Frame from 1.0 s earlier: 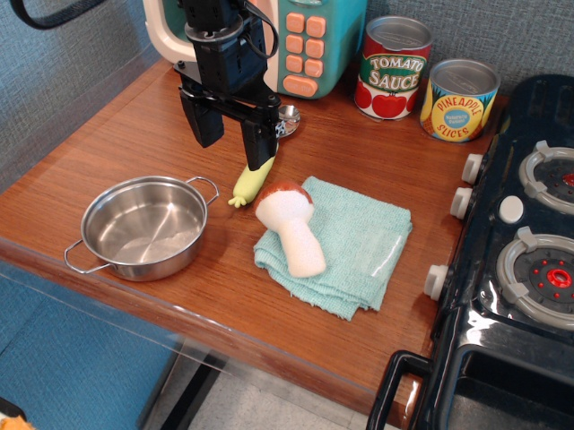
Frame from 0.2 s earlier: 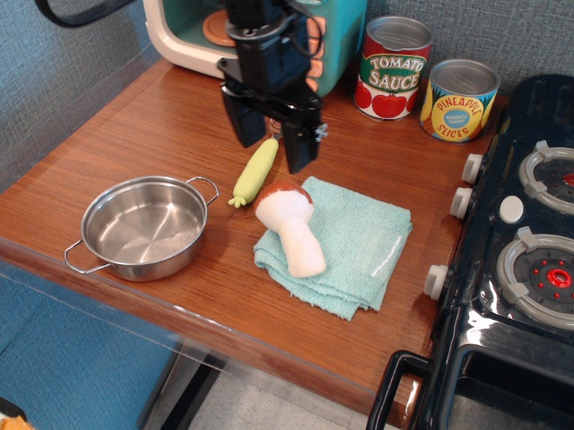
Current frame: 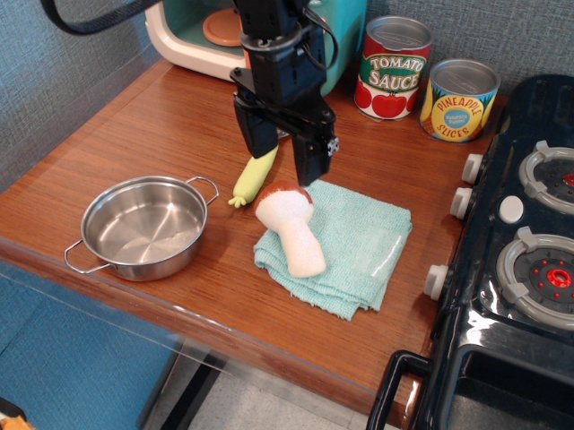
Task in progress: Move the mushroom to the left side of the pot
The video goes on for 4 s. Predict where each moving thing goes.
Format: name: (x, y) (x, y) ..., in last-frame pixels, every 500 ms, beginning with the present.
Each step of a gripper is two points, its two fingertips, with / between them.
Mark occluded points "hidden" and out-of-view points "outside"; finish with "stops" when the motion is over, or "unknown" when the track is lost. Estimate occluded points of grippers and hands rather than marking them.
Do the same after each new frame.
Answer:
white mushroom with brown cap: (291, 226) (291, 224) (294, 214) (186, 127) (55, 128) (47, 151) (41, 170) (38, 180) (32, 184)
black robot gripper: (260, 156)/(309, 184) (254, 188)/(297, 218) (259, 193)/(286, 211) (149, 109)/(176, 122) (17, 117)/(45, 129) (11, 141)/(36, 154) (5, 149)/(32, 163) (0, 134)/(40, 151) (0, 125)/(52, 142)

